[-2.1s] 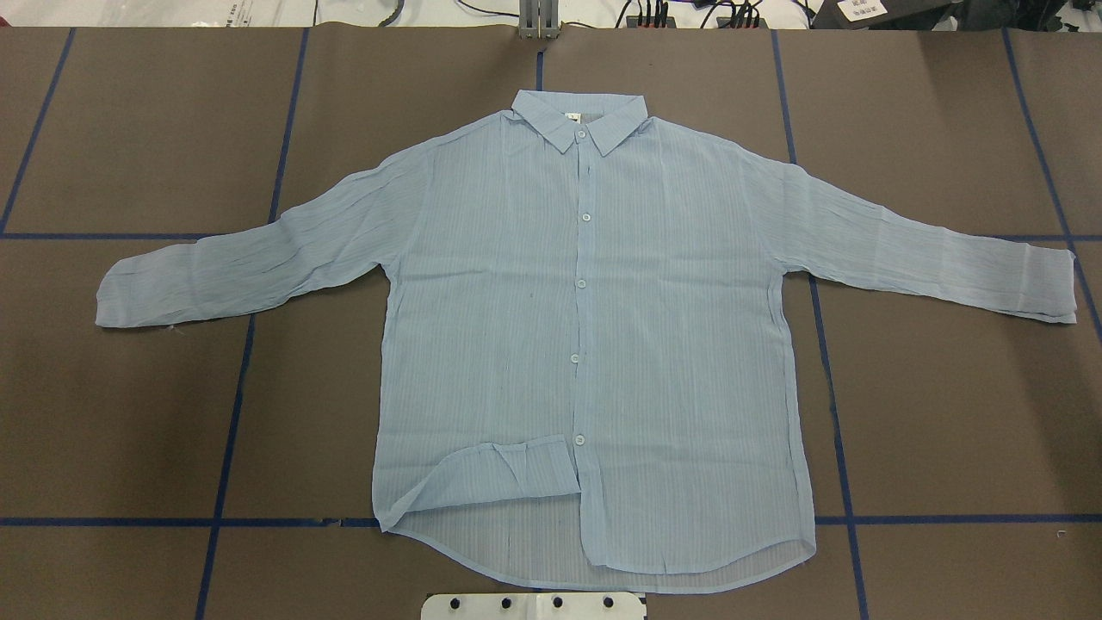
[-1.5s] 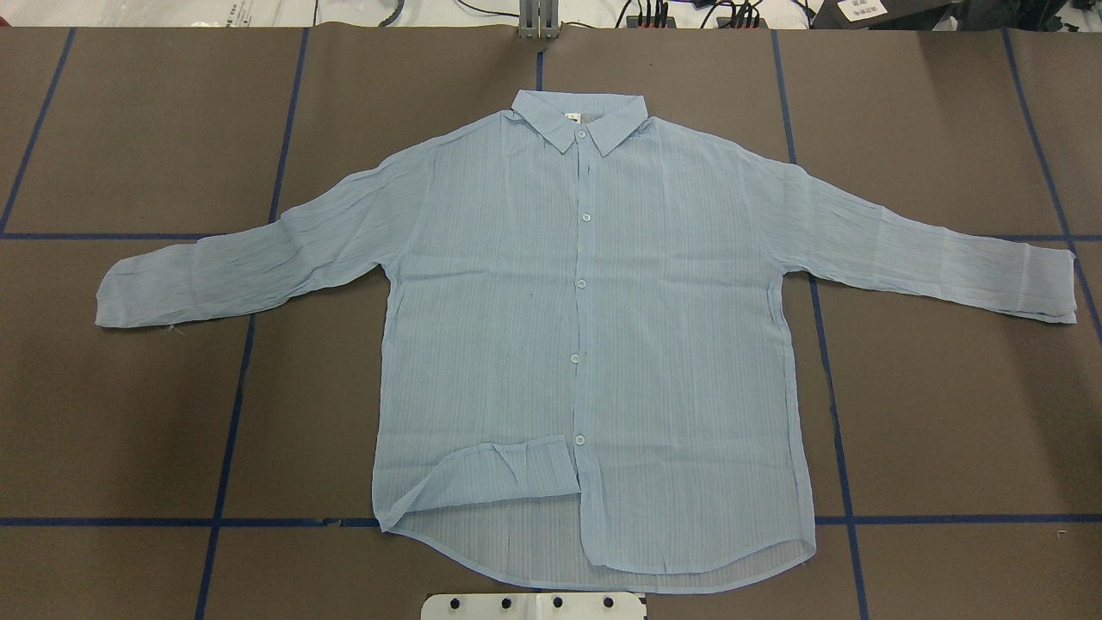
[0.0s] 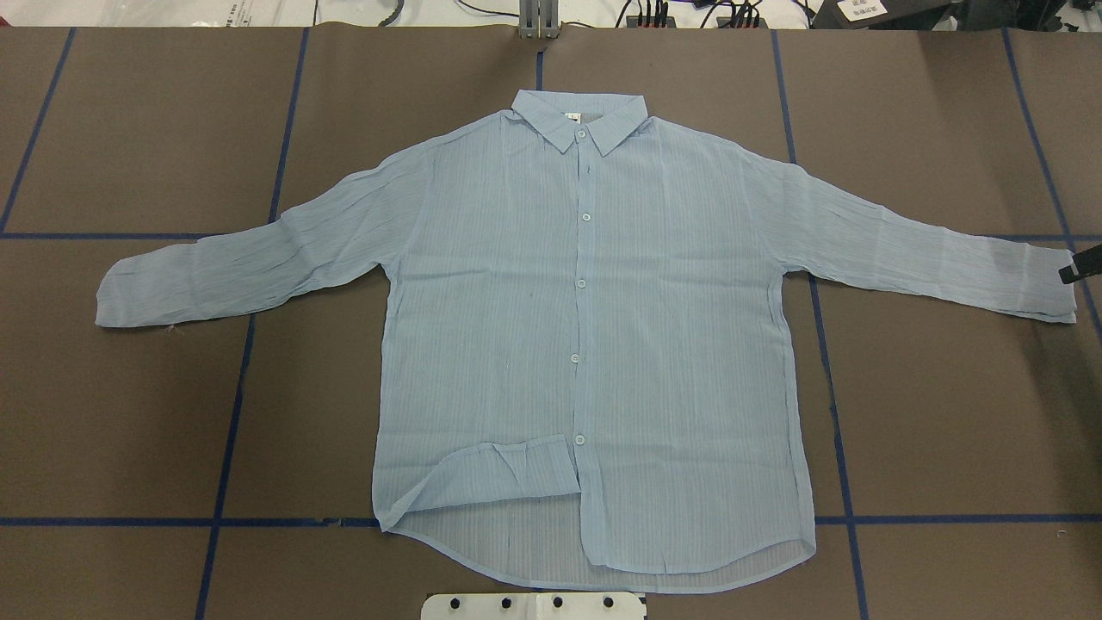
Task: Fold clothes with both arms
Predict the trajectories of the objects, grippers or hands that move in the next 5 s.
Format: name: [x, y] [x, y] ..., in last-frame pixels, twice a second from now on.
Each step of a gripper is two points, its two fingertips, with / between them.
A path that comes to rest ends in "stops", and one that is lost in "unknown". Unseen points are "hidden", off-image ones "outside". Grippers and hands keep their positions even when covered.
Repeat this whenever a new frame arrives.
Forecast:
light blue button-up shirt: [582, 327] [582, 327] [582, 327] [582, 327] [582, 327] [577, 326] [568, 326] [557, 328] [546, 330] stops
robot's right gripper: [1061, 281]/outside [1055, 298]/outside [1054, 302]/[1098, 299] [1052, 302]/[1077, 300] [1056, 295]/[1060, 294] [1039, 261]/[1039, 261] [904, 162]/[905, 162] [689, 127]/[689, 128] [556, 132]/[557, 132] [492, 181]/[492, 181] [444, 214]/[476, 211]

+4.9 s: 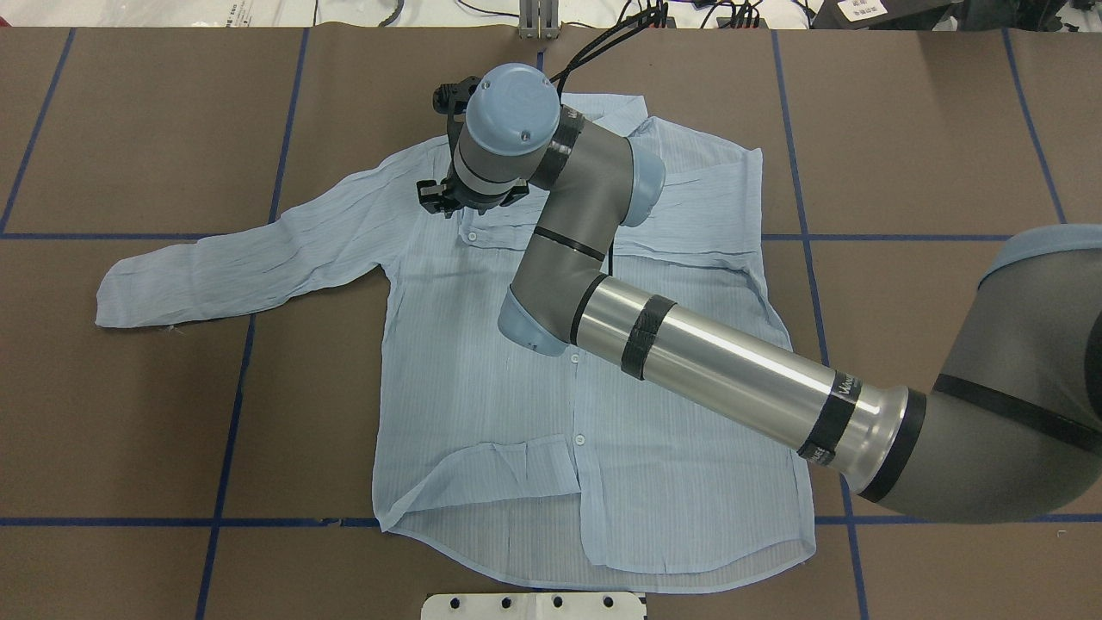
light blue button-up shirt: [541, 332] [541, 332] [541, 332] [541, 332] [541, 332] [541, 332] [541, 332] [541, 332] [544, 333] [554, 335] [566, 337]
robot's left gripper: outside outside [15, 205]/[70, 213] [82, 253]/[133, 256] [96, 269]/[139, 271] [101, 278]/[132, 280] [95, 287]/[125, 289] [106, 291]/[124, 292] [116, 290]/[117, 290] [178, 241]/[178, 241] [300, 176]/[301, 176]
robot's right gripper: [450, 212]/[478, 209] [422, 211]/[484, 205] [485, 177]/[550, 174] [619, 156]/[683, 150] [662, 154]/[727, 146] [665, 156]/[729, 147] [666, 156]/[730, 148] [673, 161]/[736, 152] [681, 166]/[744, 158] [724, 188]/[788, 180] [783, 219]/[846, 211]

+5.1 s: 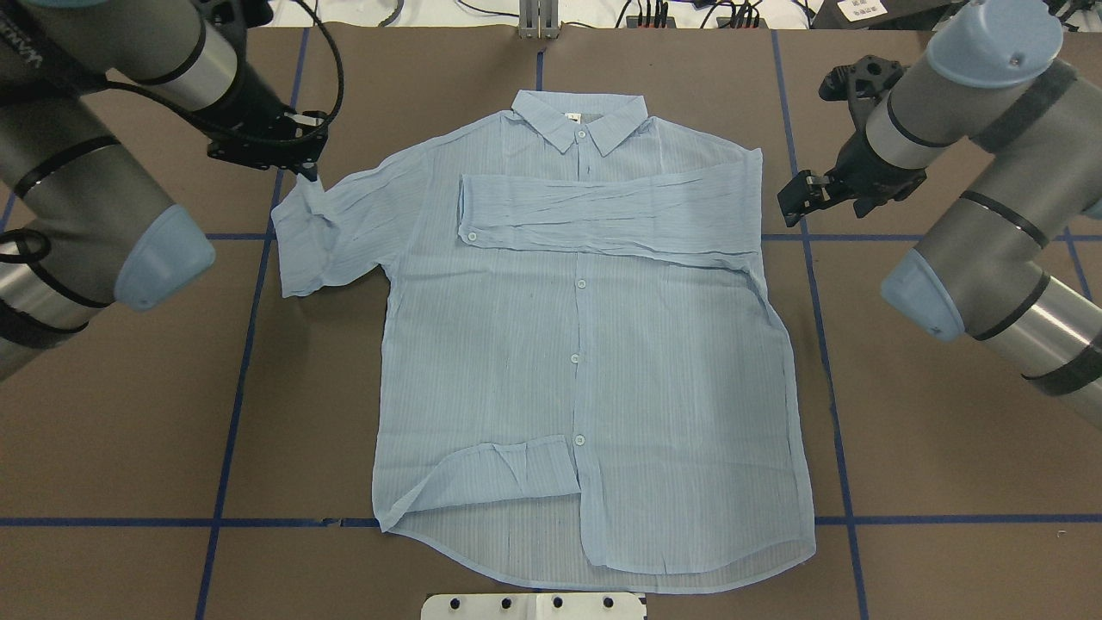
light blue button-up shirt: [568, 338] [582, 341] stops
robot's left gripper: [318, 173]/[319, 173] [466, 144]/[467, 144] [550, 142]/[551, 142] [606, 168]/[607, 168] [624, 181]/[624, 181] [688, 245]/[688, 245] [679, 257]/[721, 244] [611, 264]/[675, 243] [484, 300]/[551, 288] [407, 325]/[479, 319] [403, 329]/[475, 324]
robot's right gripper: [790, 222]/[854, 213] [862, 242]/[926, 230] [905, 251]/[970, 240] [920, 253]/[985, 244] [920, 255]/[987, 246] [916, 254]/[982, 246] [903, 253]/[967, 245] [839, 281]/[902, 281] [788, 369]/[855, 371] [768, 468]/[833, 469] [777, 518]/[843, 516]

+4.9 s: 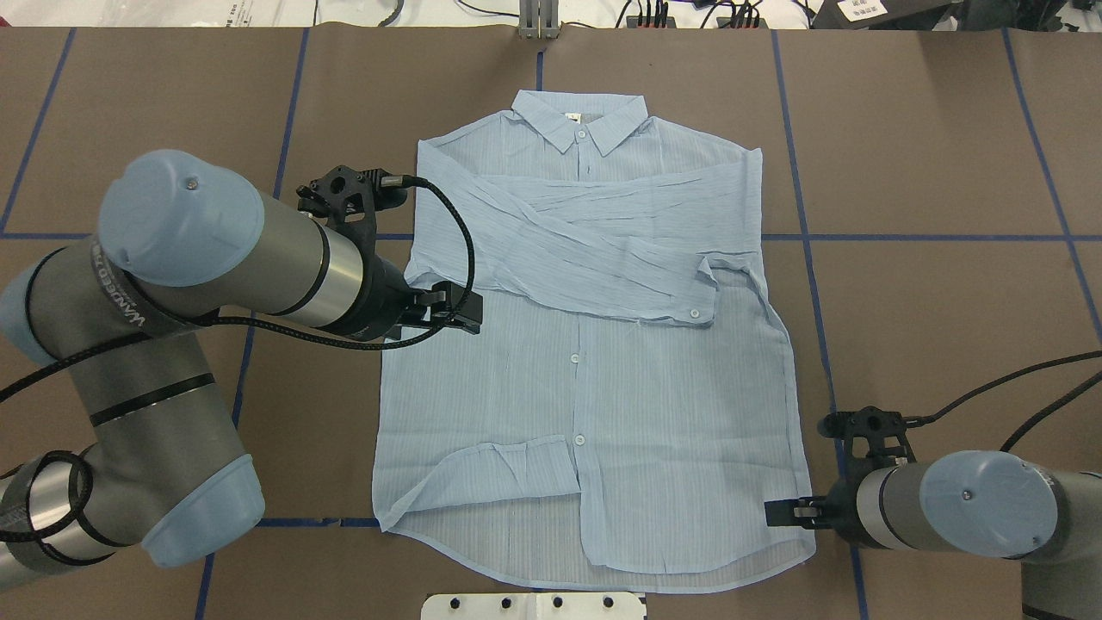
robot's left gripper: [403, 329]/[475, 324] [403, 328]/[474, 324] [402, 327]/[473, 324] [403, 327]/[473, 323] [393, 350]/[462, 343] [365, 443]/[428, 430] [341, 466]/[393, 454] [353, 493]/[391, 483] [359, 517]/[397, 508] [362, 522]/[399, 514] [361, 512]/[398, 503]
robot's right gripper: [775, 514]/[841, 513] [781, 524]/[839, 522] [801, 529]/[815, 528] [809, 530]/[809, 530] [797, 527]/[797, 527] [794, 498]/[795, 498] [797, 485]/[798, 485] [800, 482]/[801, 483] [804, 470]/[804, 470] stops

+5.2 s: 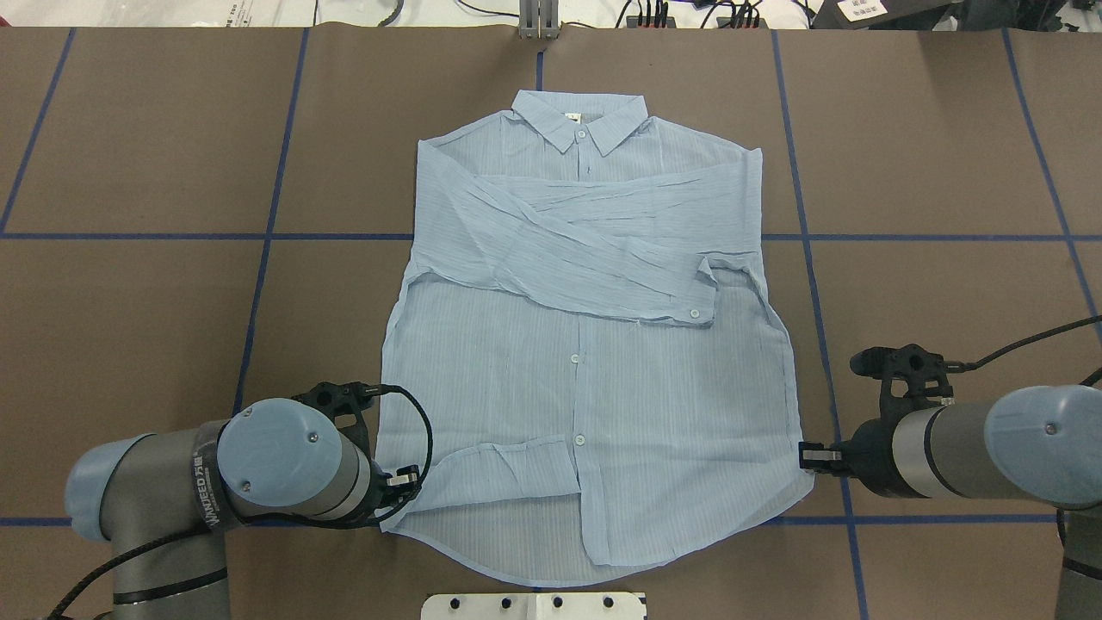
light blue button-up shirt: [587, 341] [587, 341] [587, 340] [587, 340] [587, 324] [588, 298] [588, 269] [587, 232] [587, 221] [585, 214] [584, 212]
robot's left gripper: [360, 508]/[397, 499] [360, 509]/[396, 500] [372, 509]/[401, 502] [389, 502]/[389, 502] [379, 467]/[380, 467] [371, 428]/[371, 428] [368, 327]/[368, 327] [385, 236]/[385, 236] [395, 164]/[395, 164] [399, 135]/[399, 135] [393, 137]/[394, 137]
robot's right gripper: [808, 464]/[809, 464] [809, 464]/[810, 464] [812, 464]/[813, 464] [813, 459]/[813, 459] [816, 435]/[816, 436] [809, 406]/[810, 406] [785, 293]/[785, 293] [778, 176]/[778, 176] [780, 139]/[781, 139] [771, 130]/[771, 130] [766, 131]/[767, 131]

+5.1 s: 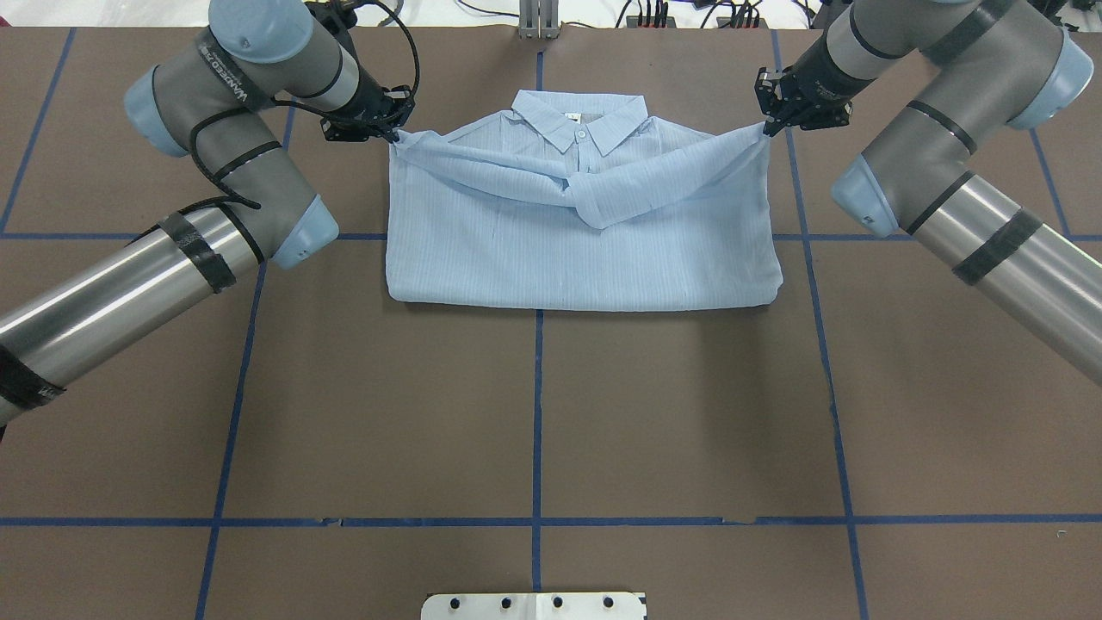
light blue button-up shirt: [584, 212] [582, 214] [582, 214] [582, 214] [582, 214] [582, 214] [581, 214] [630, 258] [678, 313] [700, 372] [706, 422]
robot's left gripper: [394, 137]/[394, 137] [378, 139]/[416, 124] [356, 124]/[413, 101] [345, 126]/[403, 102] [343, 128]/[402, 103] [340, 129]/[399, 104] [334, 133]/[393, 109] [319, 141]/[377, 116] [315, 149]/[374, 120] [335, 173]/[393, 144] [402, 253]/[461, 228]
robot's right gripper: [767, 131]/[767, 131] [753, 126]/[783, 137] [733, 174]/[792, 190] [738, 265]/[797, 276] [743, 287]/[794, 295] [750, 291]/[790, 297] [765, 295]/[767, 296] [817, 347]/[817, 347] [844, 493]/[844, 493] outside [729, 565]/[787, 558]

